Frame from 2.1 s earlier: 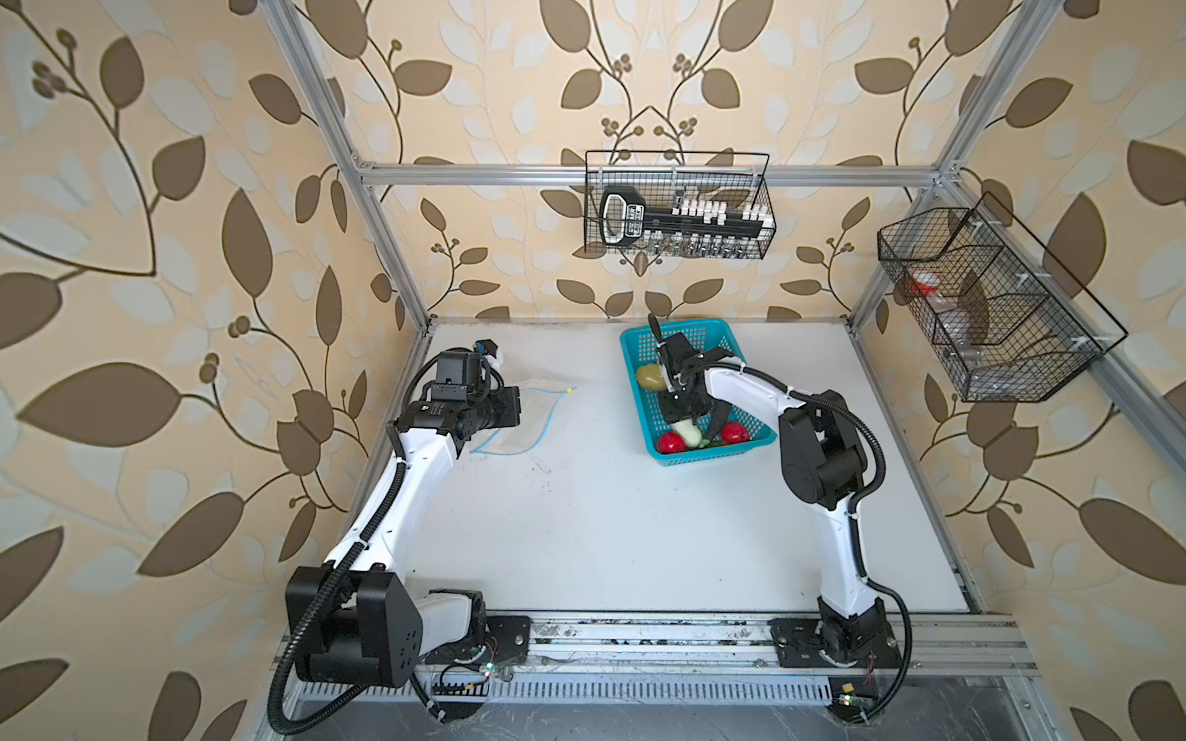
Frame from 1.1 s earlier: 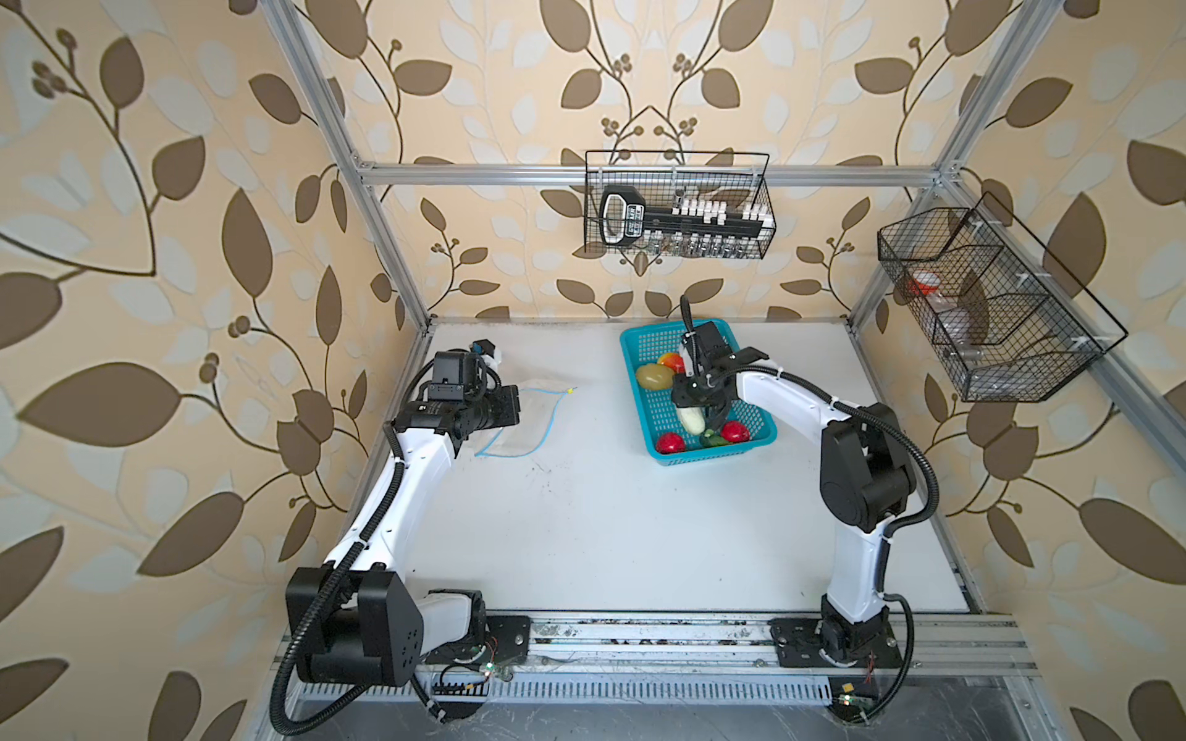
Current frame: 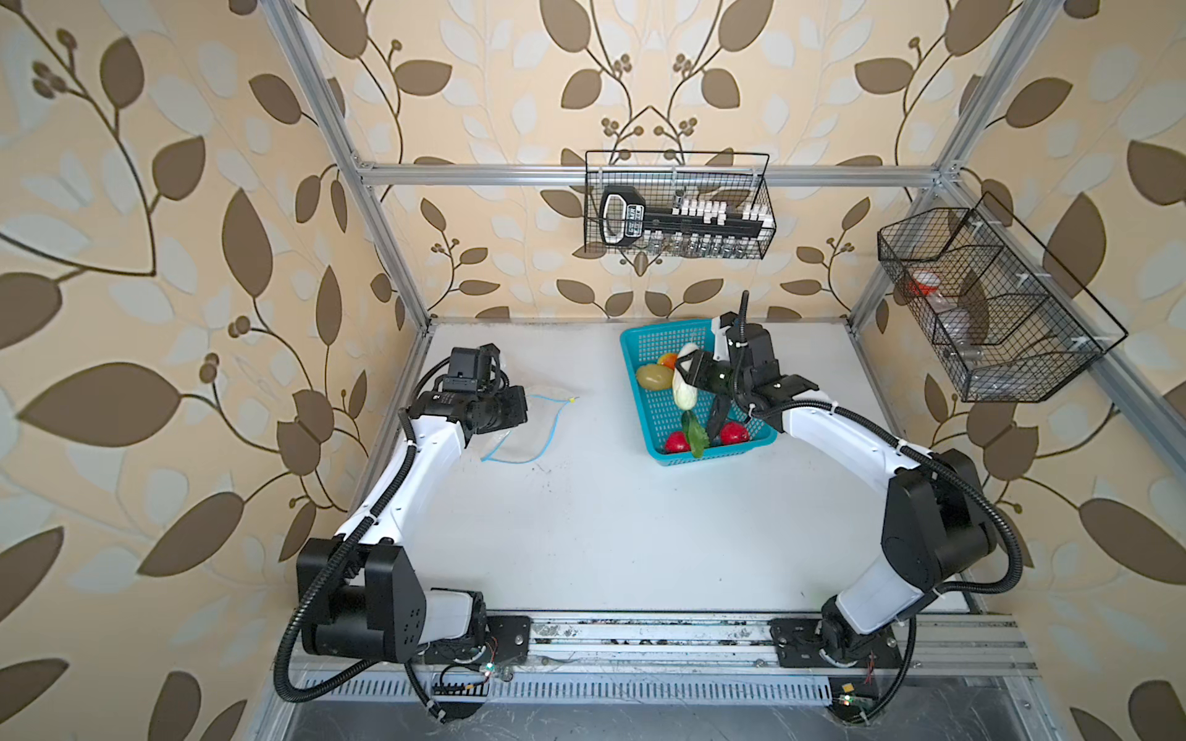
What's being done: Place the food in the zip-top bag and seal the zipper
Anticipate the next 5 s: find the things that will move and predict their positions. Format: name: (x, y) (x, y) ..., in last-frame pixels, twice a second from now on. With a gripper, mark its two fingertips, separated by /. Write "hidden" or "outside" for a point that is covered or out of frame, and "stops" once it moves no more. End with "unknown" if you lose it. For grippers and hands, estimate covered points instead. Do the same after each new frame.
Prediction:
clear zip-top bag: (502, 421) (504, 415) (512, 411) (522, 406) (532, 400) (541, 394) stops
white radish with green leaves: (688, 391) (688, 376) (689, 369) (682, 358) (674, 348) (654, 345) (634, 333) (619, 335) (608, 345) (600, 363) (591, 382)
yellow potato: hidden hidden hidden hidden (487, 409) (501, 409) (510, 410) (520, 412) stops
left gripper: (526, 413)/(526, 417) (530, 398)/(530, 402) (539, 391)/(539, 395) (555, 382)/(555, 385) (571, 372)/(571, 376) (583, 358)/(583, 362) stops
right gripper: (674, 363)/(697, 369) (678, 345)/(702, 350) (682, 339)/(708, 345) (677, 331)/(703, 338) (673, 322)/(699, 332) (653, 319)/(677, 330) (635, 306)/(658, 317) (620, 308)/(642, 320) (607, 319)/(630, 330) (596, 342)/(619, 350) (584, 365)/(608, 371)

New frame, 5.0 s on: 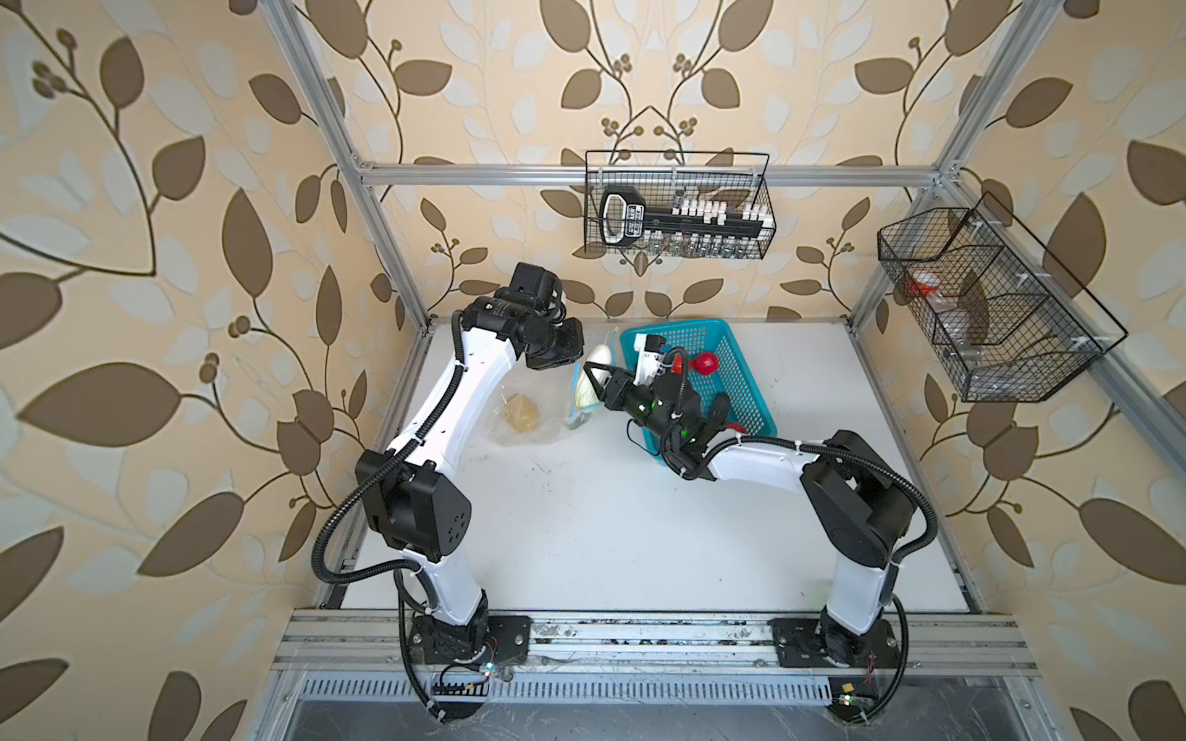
white radish with green leaves: (591, 382) (588, 386) (579, 395) (564, 407) (553, 418) (550, 419) (550, 419) (543, 419) (524, 419) stops
yellow potato: (521, 413) (520, 412) (521, 412) (517, 416) (511, 421) (508, 422) (506, 422) (498, 422) stops
left gripper: (582, 350)/(582, 354) (583, 351)/(583, 355) (586, 352)/(586, 356) (587, 356)/(587, 360) (587, 359)/(587, 363) (585, 363)/(585, 366) (584, 365)/(584, 369) (580, 374)/(580, 378) (578, 385)/(578, 389) stops
right gripper: (584, 365)/(608, 371) (580, 371)/(602, 369) (574, 380)/(594, 372) (564, 383)/(582, 368) (560, 383)/(581, 367) (569, 383)/(588, 365) (578, 383)/(595, 367) (599, 378)/(615, 367) (639, 378)/(660, 367) (667, 370)/(689, 358) (671, 378)/(691, 359)

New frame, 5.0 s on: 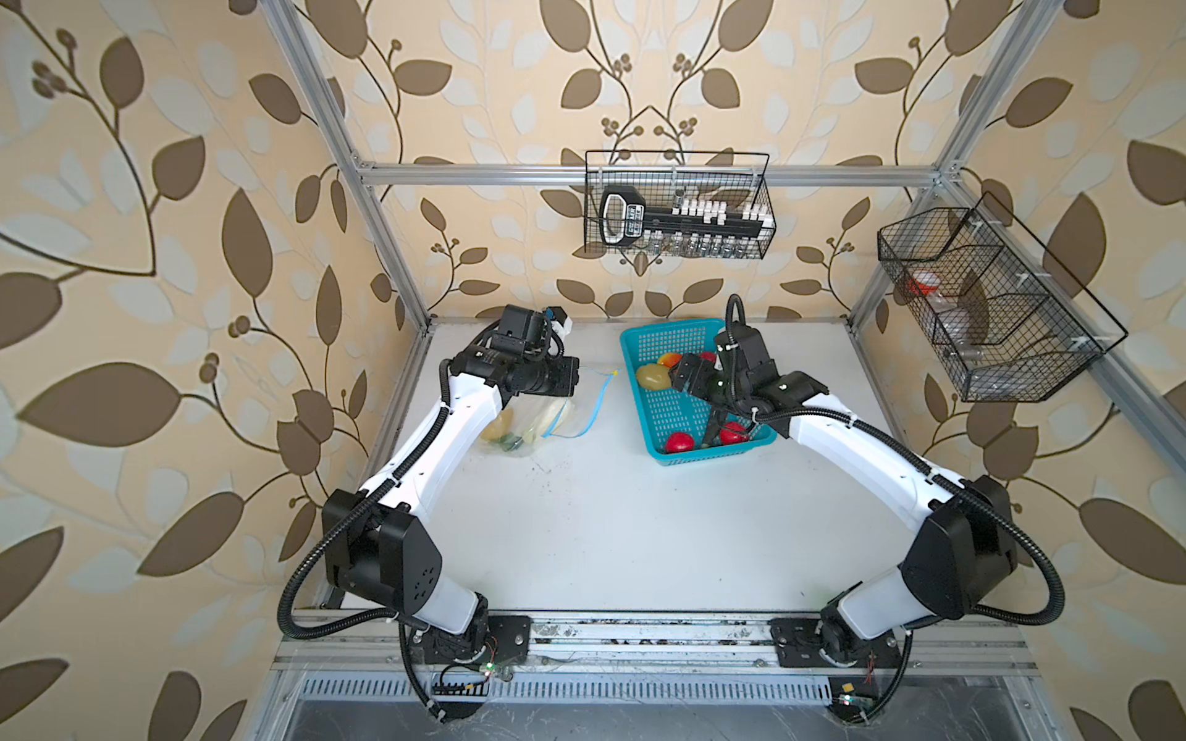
white radish with green leaves: (532, 422) (524, 424) (515, 424) (512, 424) (510, 424) stops
left gripper: (574, 387)/(574, 391) (573, 398)/(573, 402) (563, 402)/(563, 406) (561, 403)/(561, 407) stops
right gripper: (671, 378)/(691, 359) (665, 391)/(686, 374) (667, 395)/(695, 387) (678, 401)/(713, 400) (687, 406)/(727, 409) (690, 406)/(728, 409) (696, 407)/(725, 409) (697, 406)/(719, 409) (697, 403)/(717, 408) (697, 394)/(717, 399) (699, 383)/(720, 389)

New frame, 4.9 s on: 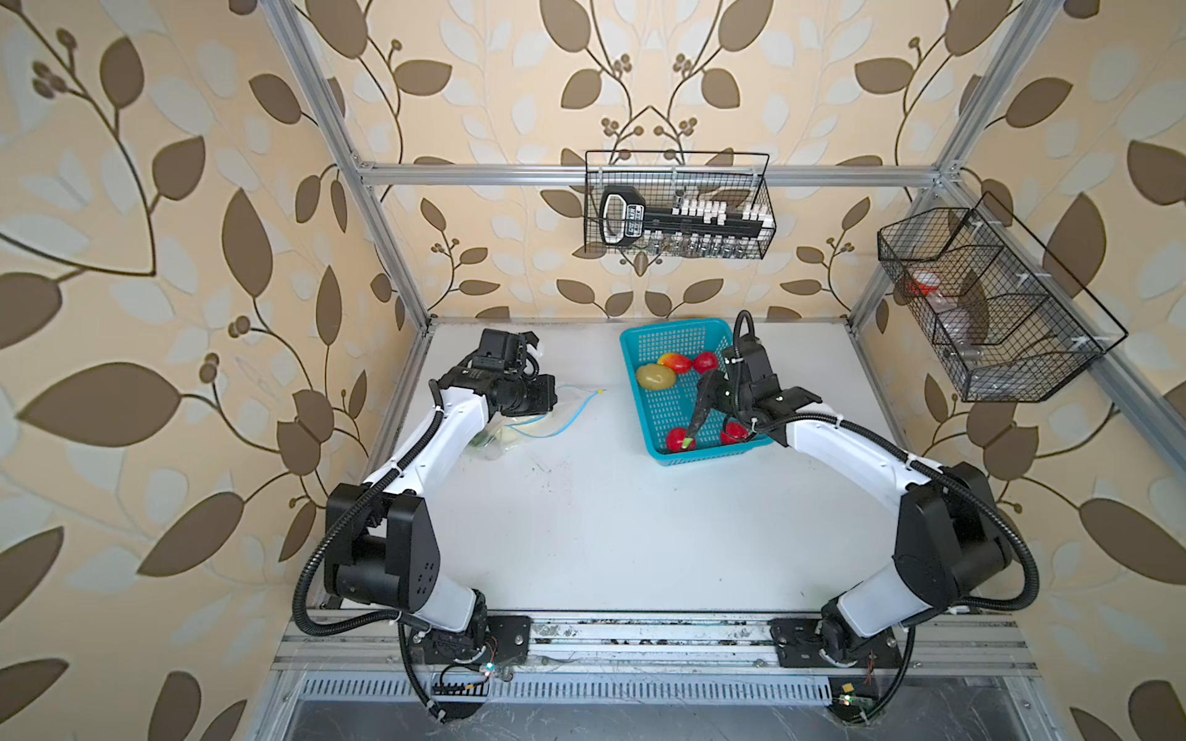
white radish with green leaves: (502, 426) (499, 423) (501, 422) (504, 422) (511, 425) (518, 427) (521, 428) (526, 429) (531, 430) stops
dark eggplant: (702, 404) (708, 388) (710, 388) (710, 388) (684, 380) (654, 386) (629, 391) (611, 392) (599, 393) (596, 394) (582, 398)
yellow potato: hidden (471, 426) (471, 426) (471, 426) (474, 426) (480, 426) (482, 426) (486, 428) (491, 430) stops
left gripper: (554, 404)/(554, 408) (551, 395)/(551, 399) (554, 390)/(554, 394) (558, 385)/(558, 389) (566, 382)/(566, 386) (571, 382)/(571, 385) (575, 380)/(575, 383) (578, 379)/(578, 382) stops
right gripper: (699, 385)/(719, 391) (704, 370)/(724, 375) (707, 371)/(727, 377) (708, 371)/(729, 379) (683, 366)/(704, 375) (652, 371)/(673, 379) (629, 372)/(649, 380) (611, 375)/(632, 382) (599, 376)/(619, 383) (597, 377)/(618, 385) (582, 383)/(603, 389)

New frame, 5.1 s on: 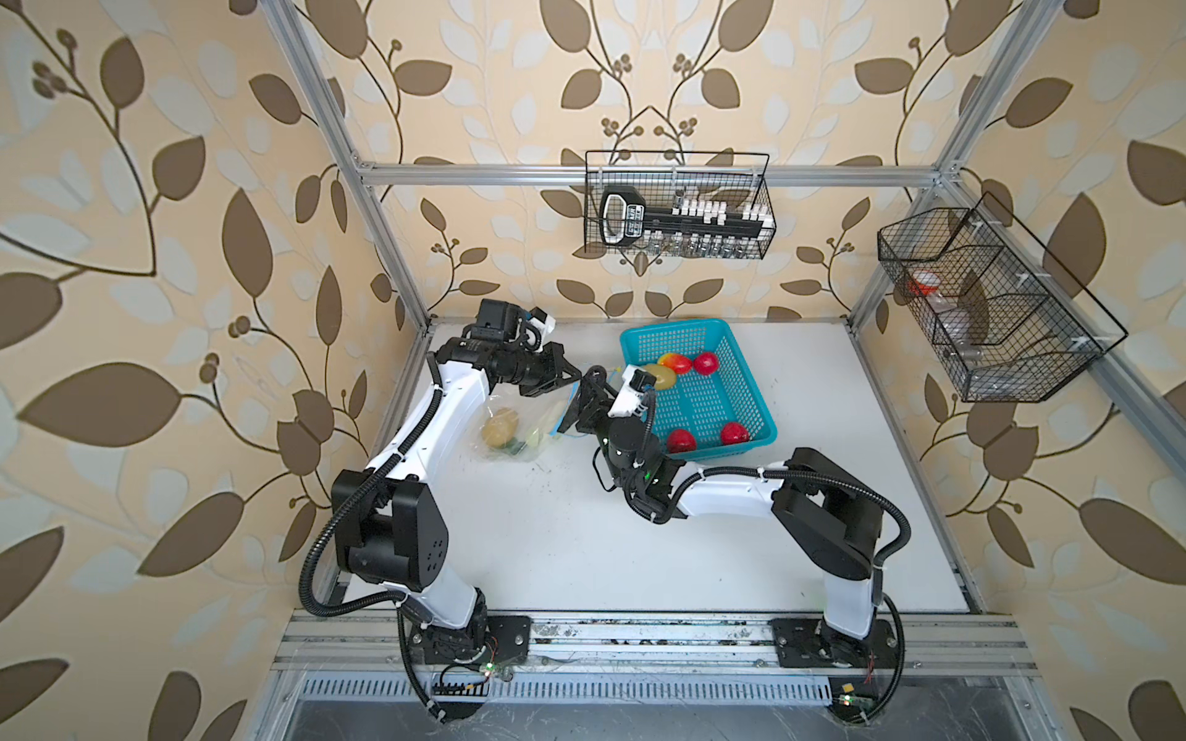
dark eggplant: (580, 398) (574, 408) (561, 411) (549, 417) (551, 419) (553, 421) (554, 422) stops
yellow potato: (498, 430) (498, 430) (498, 430) (495, 432) (493, 436) (491, 441) (489, 445) (495, 448) (491, 448) stops
right gripper: (580, 383)/(600, 389) (573, 393)/(593, 396) (561, 400)/(580, 396) (550, 411)/(565, 391) (553, 411)/(568, 389) (556, 410)/(571, 387) (560, 408)/(574, 385) (571, 396)/(582, 376) (586, 387)/(597, 376) (608, 385)/(624, 372) (629, 384)/(649, 369)

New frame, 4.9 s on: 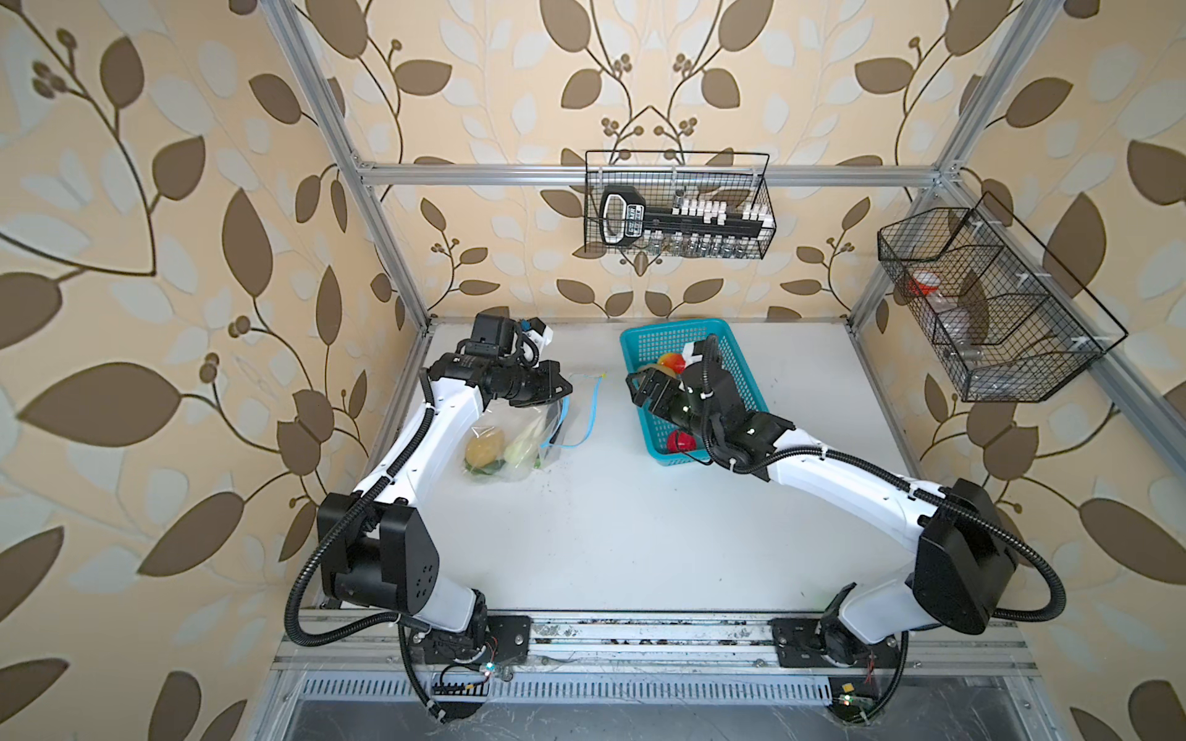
white radish with green leaves: (519, 445) (516, 446) (512, 447) (509, 449) (503, 450) (493, 448) stops
dark eggplant: (550, 430) (547, 432) (544, 435) (540, 438) (534, 442) (526, 441) stops
yellow potato: (484, 448) (480, 449) (477, 450) (474, 450) (471, 450) (463, 448) stops
left gripper: (573, 387)/(573, 391) (571, 390)/(571, 394) (569, 394)/(569, 397) (567, 399)/(567, 402) (563, 408)/(563, 412) (556, 409)/(556, 413) stops
right gripper: (626, 383)/(647, 369) (640, 388)/(660, 371) (654, 393)/(673, 374) (669, 399)/(688, 379) (686, 413)/(707, 392) (698, 420)/(722, 403) (701, 427)/(737, 422) (705, 432)/(741, 430) stops

